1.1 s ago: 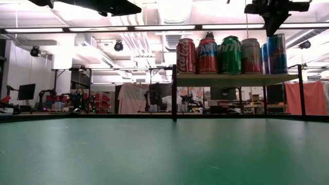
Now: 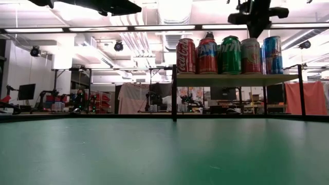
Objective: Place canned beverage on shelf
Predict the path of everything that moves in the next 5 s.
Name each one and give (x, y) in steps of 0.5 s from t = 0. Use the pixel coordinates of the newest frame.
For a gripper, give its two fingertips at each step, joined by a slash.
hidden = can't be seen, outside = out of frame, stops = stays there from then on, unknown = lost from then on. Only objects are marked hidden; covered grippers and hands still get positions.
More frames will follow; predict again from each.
robot's left gripper: (135, 11)/(140, 11) (135, 11)/(140, 11) (135, 11)/(140, 11) (135, 11)/(140, 11) (135, 11)/(140, 11) (134, 10)/(139, 7) (114, 10)/(115, 4) (95, 23)/(87, 16) (88, 33)/(83, 27) (88, 39)/(87, 37) (85, 46)/(84, 45)
robot's right gripper: (253, 41)/(253, 41) (263, 43)/(263, 43) (263, 43)/(264, 43) (264, 44)/(264, 44) (266, 46)/(266, 46) (266, 46)/(266, 46) (247, 22)/(247, 22) (240, 7)/(241, 7) (214, 5)/(214, 5) (232, 14)/(232, 14) (256, 24)/(256, 25)

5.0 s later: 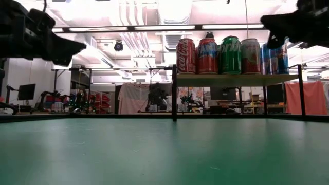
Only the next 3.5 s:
robot's left gripper: (85, 46)/(84, 45) (89, 59)/(89, 59) (91, 71)/(91, 71) (91, 75)/(91, 75) stops
robot's right gripper: (256, 24)/(256, 25) (250, 64)/(250, 64) (251, 83)/(251, 83) (251, 85)/(251, 85) (251, 80)/(251, 80) (258, 52)/(258, 52) (259, 50)/(259, 50) (259, 55)/(259, 55)

